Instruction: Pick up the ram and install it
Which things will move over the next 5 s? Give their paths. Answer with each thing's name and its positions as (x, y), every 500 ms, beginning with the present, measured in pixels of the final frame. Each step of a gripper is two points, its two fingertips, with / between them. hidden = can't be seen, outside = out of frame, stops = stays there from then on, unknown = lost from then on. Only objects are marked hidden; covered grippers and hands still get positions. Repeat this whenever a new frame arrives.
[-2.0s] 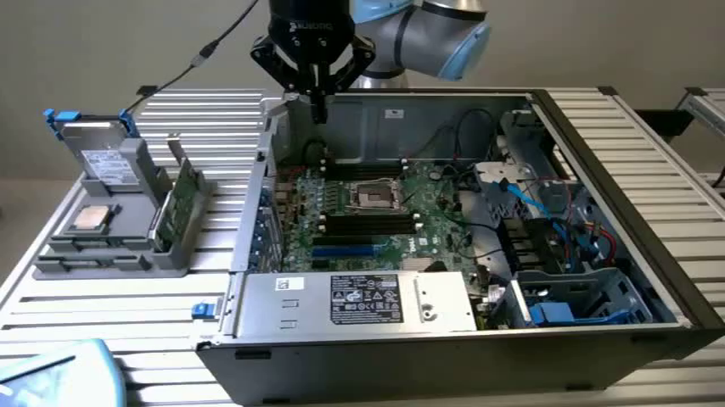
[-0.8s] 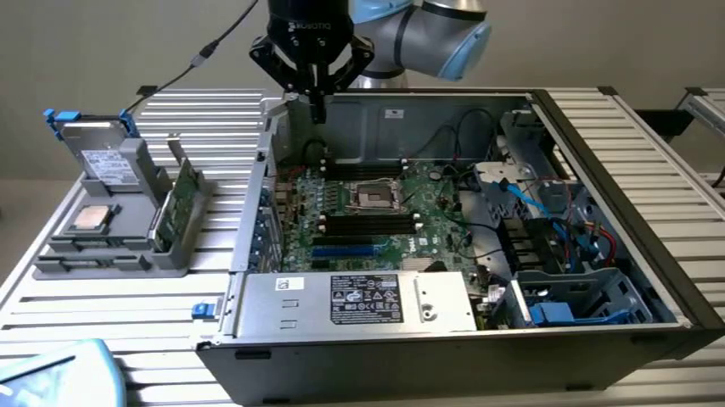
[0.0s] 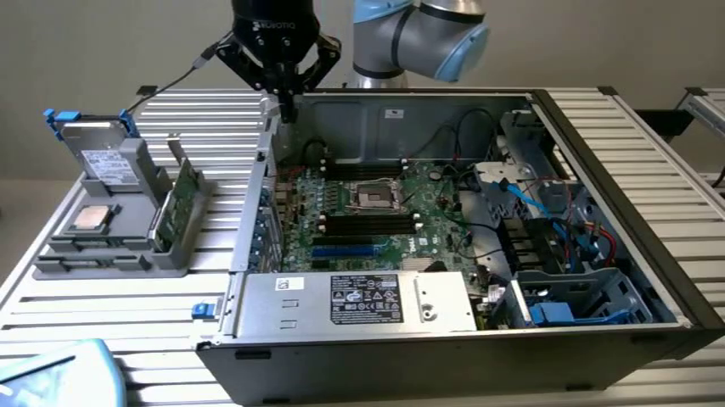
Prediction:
gripper: (290, 117)/(289, 117) (269, 117)/(269, 117) (249, 118)/(248, 118) (229, 120)/(229, 120) (209, 122)/(209, 122) (189, 124)/(189, 124) (169, 124)/(169, 124) (150, 125)/(149, 125) (129, 126)/(129, 126) (109, 126)/(109, 126) (96, 127)/(96, 127)

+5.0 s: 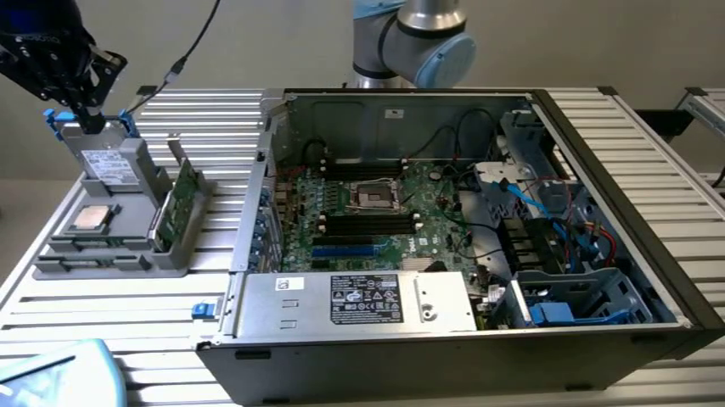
gripper: (96, 127)/(96, 127) (87, 131)/(86, 131) (77, 136)/(76, 136) (66, 141)/(65, 141) (55, 145)/(54, 145) (49, 147)/(48, 147) stops

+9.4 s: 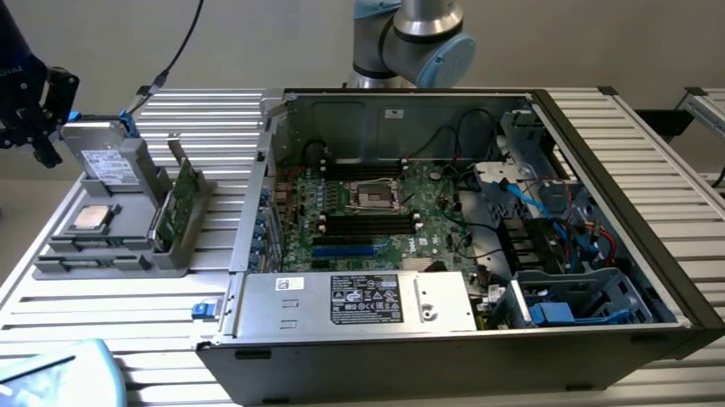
gripper: (52, 160)/(51, 160) (50, 162)/(50, 162) (49, 164)/(49, 164) (49, 166)/(48, 166) (49, 168)/(48, 168) (49, 171)/(49, 171) (51, 174)/(50, 174) (52, 176)/(51, 177) (52, 177)/(52, 178) (55, 174)/(49, 182) (58, 177)/(51, 189)

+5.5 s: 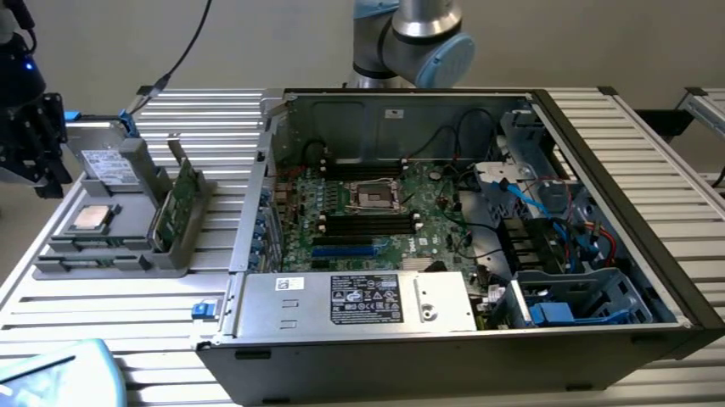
gripper: (61, 182)/(54, 194) (65, 188)/(58, 200) (69, 193)/(62, 205) (71, 199)/(64, 211) (72, 207)/(66, 219) (74, 215)/(67, 227) (76, 221)/(70, 234) (79, 227)/(73, 240) (82, 232)/(76, 245) (86, 236)/(80, 249) (90, 241)/(85, 253)

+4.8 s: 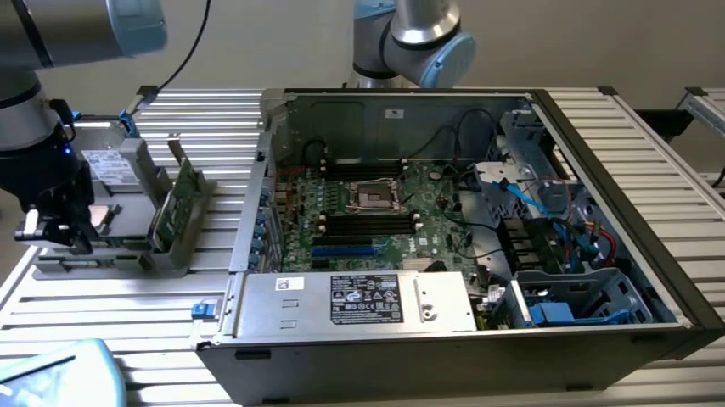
gripper: (88, 239)/(83, 251) (92, 243)/(87, 255) (96, 242)/(91, 255) (98, 246)/(93, 258) (101, 249)/(97, 262) (103, 253)/(99, 265) (103, 254)/(99, 266) (104, 255)/(100, 267) stops

